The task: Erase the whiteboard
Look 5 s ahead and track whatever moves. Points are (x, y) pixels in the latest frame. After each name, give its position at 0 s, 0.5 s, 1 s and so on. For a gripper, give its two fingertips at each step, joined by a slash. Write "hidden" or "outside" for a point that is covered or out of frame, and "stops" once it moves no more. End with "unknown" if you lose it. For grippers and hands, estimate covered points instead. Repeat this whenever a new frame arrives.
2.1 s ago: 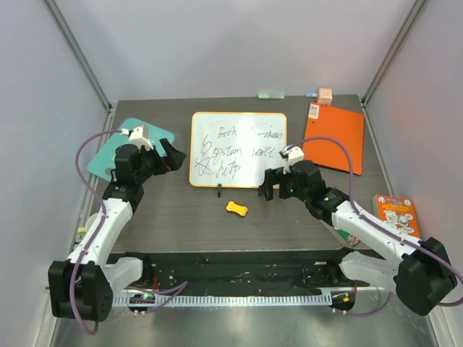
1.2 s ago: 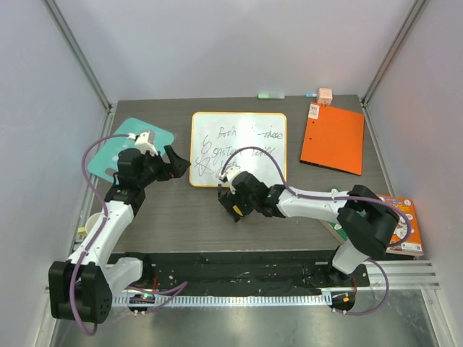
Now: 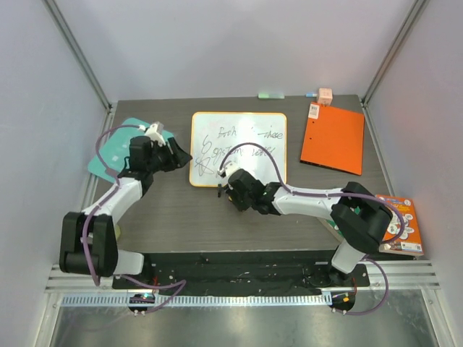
yellow bone-shaped eraser: (236, 202) (239, 177) (247, 164) hidden hidden hidden hidden hidden hidden hidden hidden
robot's left gripper: (180, 159)/(191, 156) (186, 136)/(195, 132) (198, 123)/(202, 122) (201, 124)/(202, 123) (199, 125)/(200, 125) (200, 125)/(200, 125) (200, 125)/(201, 125) (201, 127)/(202, 127) (202, 128)/(202, 127) (202, 128)/(203, 127) (206, 130)/(207, 130)
robot's right gripper: (235, 201)/(239, 198) (236, 174)/(240, 171) (244, 169)/(249, 166) (247, 162)/(251, 160) (235, 158)/(239, 156) (212, 156)/(217, 155) (233, 144)/(238, 143) (244, 143)/(249, 143) (202, 152)/(207, 151) (217, 139)/(222, 139) (246, 128)/(251, 128)

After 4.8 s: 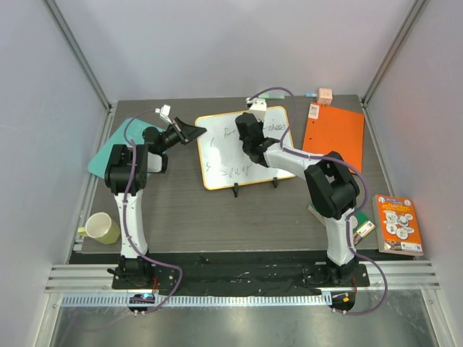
yellow bone-shaped eraser: hidden hidden hidden hidden hidden (251, 121) (222, 131) (251, 129) (282, 133) (285, 137) (283, 143)
robot's right gripper: (247, 128)/(252, 128) (221, 139)/(225, 138) (210, 141)/(215, 140) (225, 123)/(230, 123) (245, 119)/(250, 120) (249, 121)/(253, 121) (210, 135)/(214, 134) (259, 125)/(264, 126) (280, 126)/(284, 128) (282, 133)/(287, 135) (282, 141)/(286, 143)

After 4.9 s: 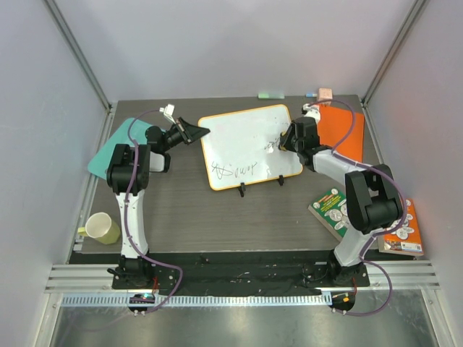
yellow bone-shaped eraser: (287, 143) (257, 142) (259, 138) (285, 135) (288, 125) (283, 107) hidden hidden hidden hidden hidden
robot's right gripper: (283, 141)/(287, 142) (254, 145)/(258, 145) (256, 137)/(261, 137) (288, 129)/(293, 131) (286, 120)/(291, 122) (282, 97)/(286, 98) (264, 111)/(269, 112) (258, 129)/(263, 129) (244, 144)/(249, 144) (257, 156)/(262, 157) (259, 159)/(264, 159)

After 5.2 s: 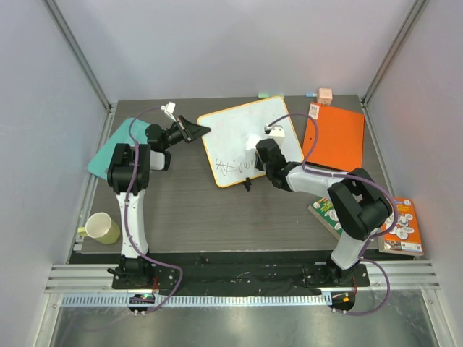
robot's right gripper: (258, 160)/(262, 160) (250, 160)/(254, 160) (223, 167)/(227, 166) (207, 174)/(211, 173) (222, 171)/(227, 171) (246, 162)/(251, 162) (268, 156)/(272, 157) (259, 167)/(264, 167) (261, 163)/(266, 163) (262, 154)/(267, 154) (252, 157)/(257, 156)

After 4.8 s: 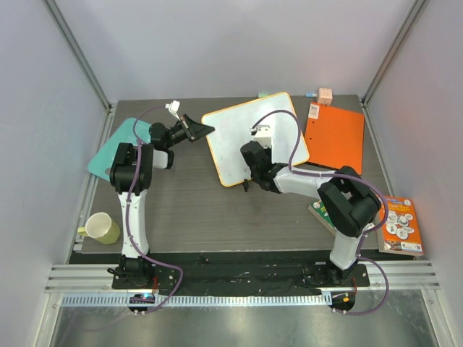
robot's right gripper: (257, 155)/(262, 155) (238, 161)/(243, 161) (222, 165)/(227, 165) (235, 168)/(240, 168) (258, 155)/(263, 156) (234, 161)/(239, 161) (219, 146)/(224, 146) (247, 122)/(252, 122) (283, 108)/(288, 109) (287, 99)/(291, 100) (275, 96)/(280, 96)

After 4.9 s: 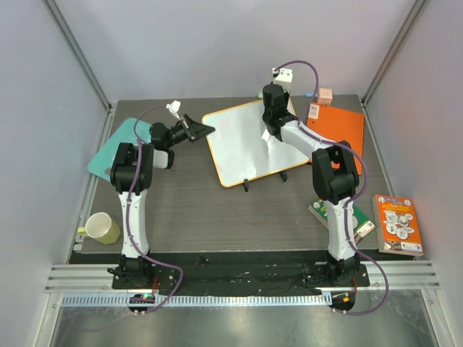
robot's right gripper: (276, 96)/(281, 97) (280, 109)/(285, 110) (292, 141)/(297, 142) (282, 160)/(287, 161) (262, 175)/(267, 175) (256, 186)/(279, 187) (244, 194)/(265, 191) (241, 181)/(244, 181) (243, 181)/(243, 181) (246, 186)/(246, 186) (247, 189)/(247, 189)

